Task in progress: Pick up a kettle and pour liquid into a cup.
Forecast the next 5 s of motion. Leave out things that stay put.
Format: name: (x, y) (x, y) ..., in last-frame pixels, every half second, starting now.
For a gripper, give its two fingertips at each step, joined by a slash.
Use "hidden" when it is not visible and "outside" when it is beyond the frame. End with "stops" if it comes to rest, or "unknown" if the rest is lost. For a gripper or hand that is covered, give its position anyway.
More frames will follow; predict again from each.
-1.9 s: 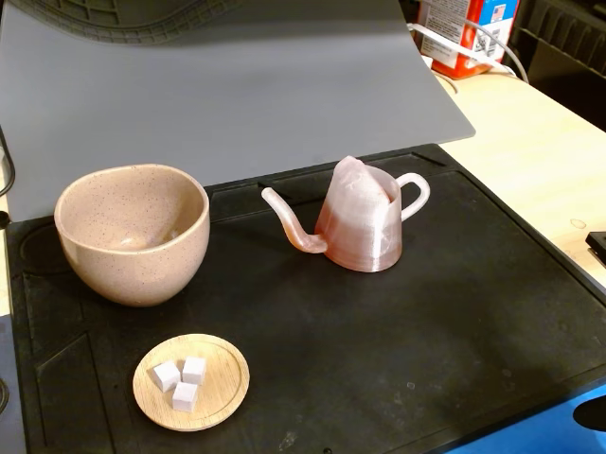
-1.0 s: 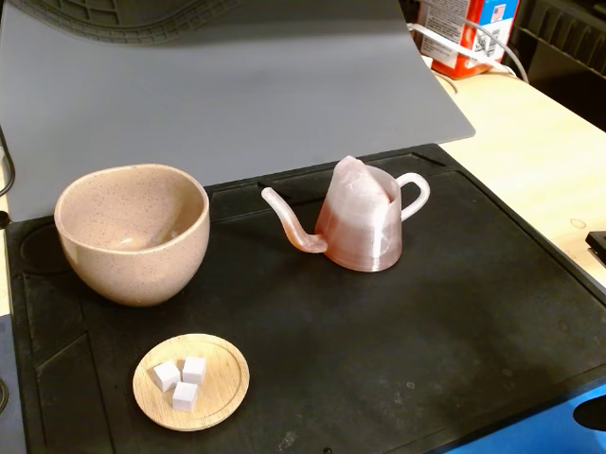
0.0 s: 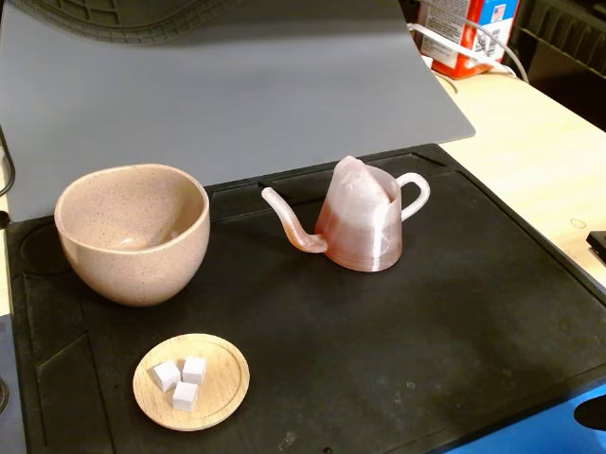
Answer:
translucent pink kettle: (354, 219) (354, 219) (354, 219) (354, 219) (354, 219) (354, 219) (354, 218) (353, 217) (350, 210) (335, 181) (320, 152)
gripper: outside (543, 296)/(543, 296) (536, 276)/(536, 276) (460, 208)/(439, 211) (430, 187)/(393, 203) (417, 174)/(380, 190) (408, 178)/(372, 194) (408, 167)/(374, 185) (409, 171)/(405, 173) (405, 161)/(401, 162) (381, 111)/(377, 112)

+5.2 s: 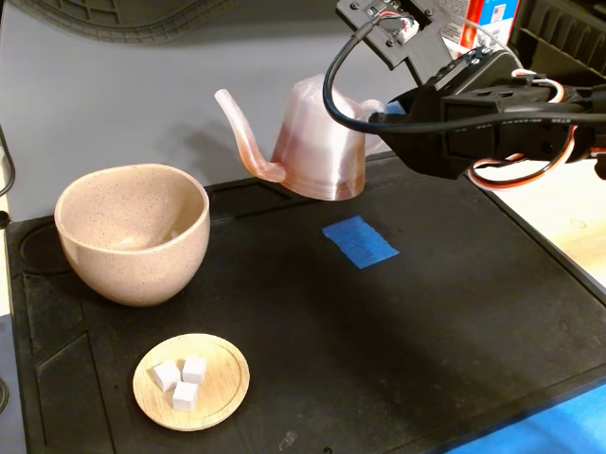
translucent pink kettle: (313, 141) (291, 131) (269, 121) (262, 115) (264, 112) (267, 109) (320, 135) (362, 163) (361, 199) (359, 211) (357, 213)
gripper: (377, 105)/(374, 107) (349, 86)/(346, 88) (330, 40)/(327, 44) (300, 30)/(299, 35) (287, 16)/(286, 20) (287, 16)/(286, 20) (335, 46)/(333, 48) (429, 125)/(426, 127) (411, 139)/(409, 141) (411, 161)/(409, 163) (396, 163)/(385, 177)

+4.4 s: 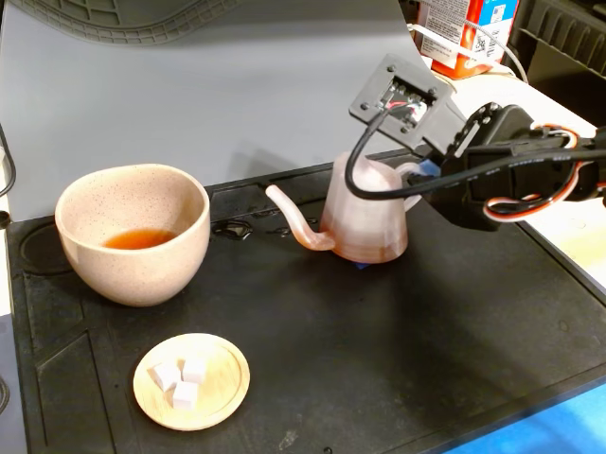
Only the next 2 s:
gripper: (411, 161)/(409, 163) (407, 161)/(395, 175) (435, 189)/(423, 204) (524, 152)/(524, 152) (580, 330)/(580, 330)

